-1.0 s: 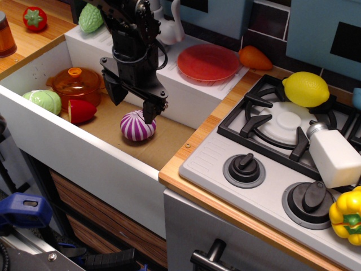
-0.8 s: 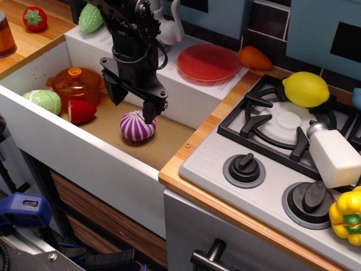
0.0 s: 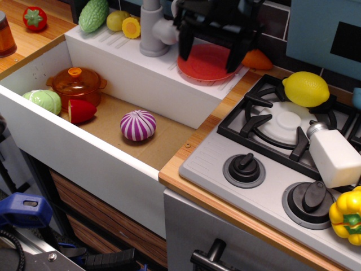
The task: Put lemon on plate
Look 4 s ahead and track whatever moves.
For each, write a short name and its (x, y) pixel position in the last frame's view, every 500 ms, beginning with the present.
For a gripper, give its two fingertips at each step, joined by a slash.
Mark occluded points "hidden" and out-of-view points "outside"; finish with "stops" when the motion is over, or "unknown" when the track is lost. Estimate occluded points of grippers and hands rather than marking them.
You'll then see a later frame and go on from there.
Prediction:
yellow lemon: (306, 89) (306, 89) (306, 89) (306, 89) (306, 89) (306, 89) (307, 90) (282, 76) (230, 36)
black gripper: (184, 60)/(230, 72) (235, 84)/(281, 92) (254, 87)/(301, 93) (267, 81)/(312, 87) (280, 76)/(323, 81) (285, 83)/(327, 88) (284, 99)/(328, 105) (261, 81)/(302, 90) (208, 41)/(246, 52)

